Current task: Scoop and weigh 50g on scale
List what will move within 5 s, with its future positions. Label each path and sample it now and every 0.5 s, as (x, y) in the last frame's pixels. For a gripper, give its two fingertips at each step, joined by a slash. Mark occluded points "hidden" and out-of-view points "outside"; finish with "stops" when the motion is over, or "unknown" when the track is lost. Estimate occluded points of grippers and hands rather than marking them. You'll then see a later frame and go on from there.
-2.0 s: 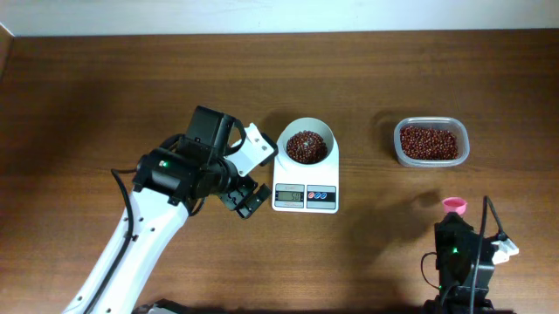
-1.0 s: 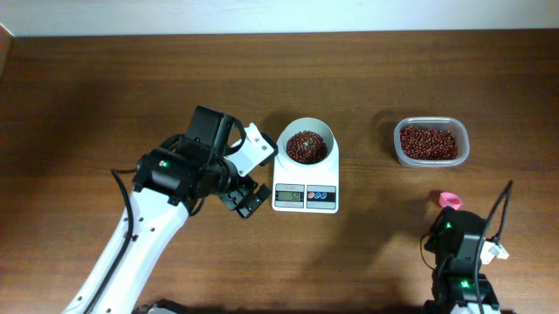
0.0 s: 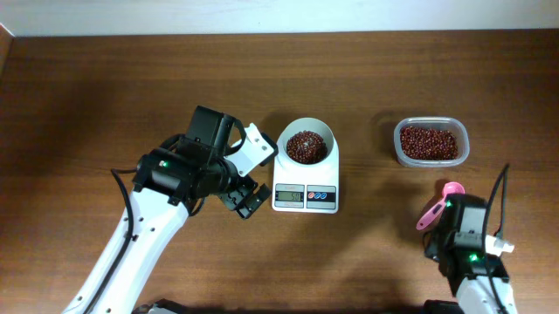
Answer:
robot's right gripper: (456, 203)/(441, 240) (459, 117)/(474, 154) (427, 130)/(445, 165) (462, 164)/(493, 193) (465, 185)/(498, 204) (445, 176)/(486, 188) (420, 179)/(467, 182) (412, 185)/(458, 187) (407, 189)/(455, 188) stops

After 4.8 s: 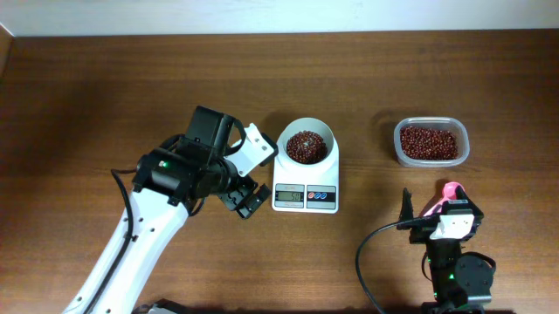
robot's left gripper: (237, 163)/(268, 197) (237, 163)/(268, 197) (237, 163)/(268, 197) (237, 163)/(268, 197) (236, 167)/(266, 201) (211, 207)/(242, 240) (207, 214)/(238, 248) (191, 220)/(227, 260) (179, 235)/(218, 277) (148, 245)/(198, 278) (127, 275)/(186, 297)

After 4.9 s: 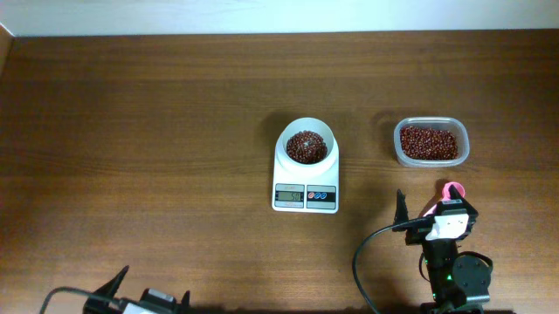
robot's left gripper: (130, 268)/(188, 292) (122, 296)/outside (111, 255)/(178, 264) (127, 205)/(183, 203) (149, 190)/(198, 188) (157, 191)/(204, 192) stops

